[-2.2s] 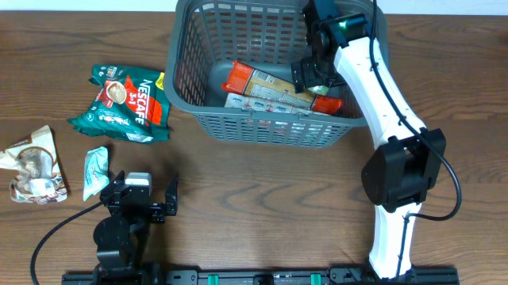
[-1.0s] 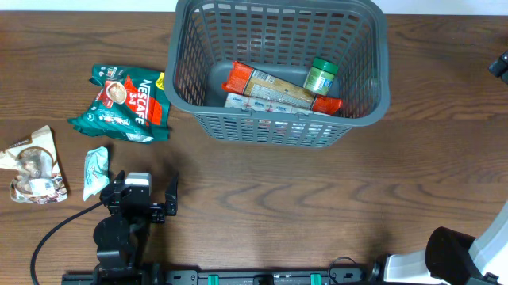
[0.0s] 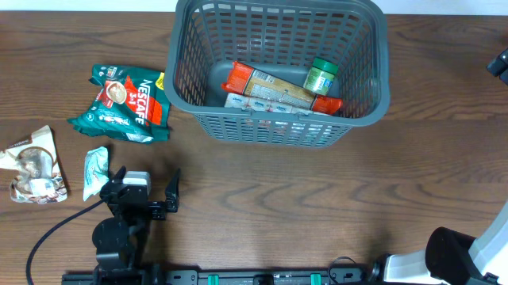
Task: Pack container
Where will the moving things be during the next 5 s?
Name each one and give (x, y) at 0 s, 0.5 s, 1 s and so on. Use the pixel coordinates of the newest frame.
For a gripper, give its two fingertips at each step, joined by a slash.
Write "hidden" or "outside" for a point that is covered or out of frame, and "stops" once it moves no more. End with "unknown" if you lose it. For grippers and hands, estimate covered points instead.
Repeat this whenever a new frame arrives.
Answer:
robot's left gripper: (133, 164)/(175, 170) (108, 142)/(155, 143) (90, 93)/(138, 99) (87, 108)/(130, 116) (85, 80)/(128, 88) (84, 80)/(127, 85) (100, 94)/(137, 97) (104, 94)/(140, 97) (110, 99)/(144, 103) (123, 103)/(131, 103) (126, 101)/(127, 101)

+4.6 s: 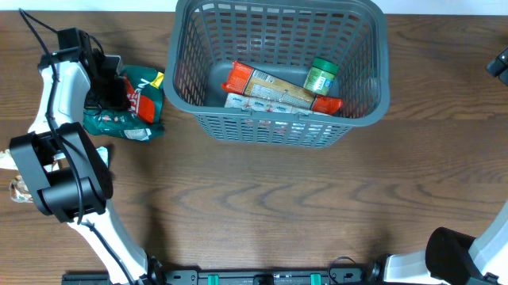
green Nescafe bag: (124, 103) (124, 102) (106, 63) (144, 34) (230, 37) (262, 50) (246, 63) (245, 72) (247, 78) stops
robot's left gripper: (126, 101)/(127, 101) (125, 100)/(127, 100) (96, 61)/(97, 61) (114, 22)/(116, 22) (223, 21)/(224, 22) (253, 47)/(254, 48) (234, 65)/(235, 65) (226, 46)/(262, 59) (215, 36)/(255, 51) (99, 94)/(151, 87) (75, 141)/(123, 126)

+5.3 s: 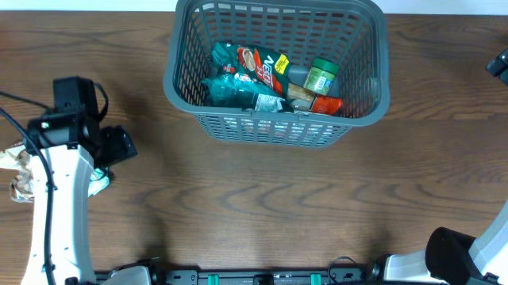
small light teal packet: (96, 172) (96, 172) (96, 172) (96, 172) (98, 171) (103, 166) (103, 124) (132, 32) (254, 35) (297, 85) (300, 81)
robot's left gripper: (85, 161)/(128, 146) (75, 183)/(114, 163) (83, 178)/(121, 162) (93, 181)/(129, 169) (95, 173)/(123, 164) (109, 167)/(109, 167) (103, 122)/(103, 122) (142, 29)/(143, 30) (272, 38)/(272, 39) (281, 35)/(309, 63) (190, 32)/(231, 46)

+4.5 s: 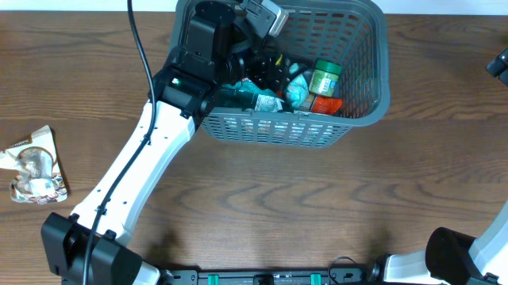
cream and brown pouch: (34, 166) (34, 166) (34, 166) (34, 166) (35, 165) (36, 161) (37, 158) (43, 148) (50, 81) (125, 22) (225, 20)
robot's left gripper: (281, 35)/(309, 63) (190, 32)/(231, 46) (25, 113)/(76, 96) outside/(19, 136) outside/(38, 145) (15, 185)/(50, 162) (34, 187)/(64, 164) (56, 166)/(58, 164) (65, 111)/(67, 110) outside (277, 14)/(279, 16)

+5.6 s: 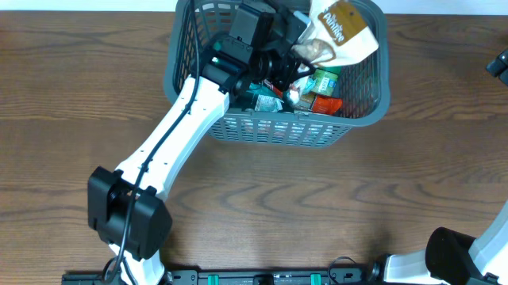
cream and brown pouch: (325, 46) (316, 61) (315, 76) (310, 80) stops
robot's left gripper: (307, 63)/(309, 65) (294, 80)/(296, 82) (284, 68)/(309, 91) (262, 20)/(300, 49) (108, 35)/(168, 49) (91, 37)/(155, 50) (83, 43)/(148, 56) (14, 112)/(97, 115) (62, 144)/(123, 141) (103, 154)/(149, 149) (117, 160)/(159, 156)

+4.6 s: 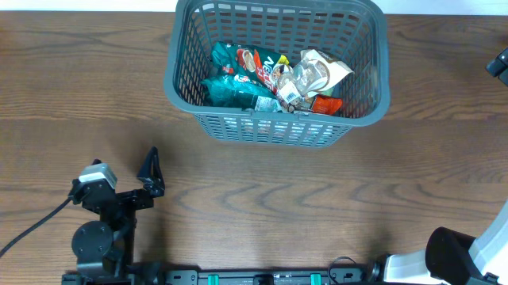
robot's left gripper: (107, 156)/(152, 151) (118, 161)/(161, 157) (126, 162)/(166, 160) (126, 162)/(168, 161) stops
robot's right gripper: outside outside outside outside outside outside outside outside outside (471, 27)/outside (406, 113)/(460, 119)

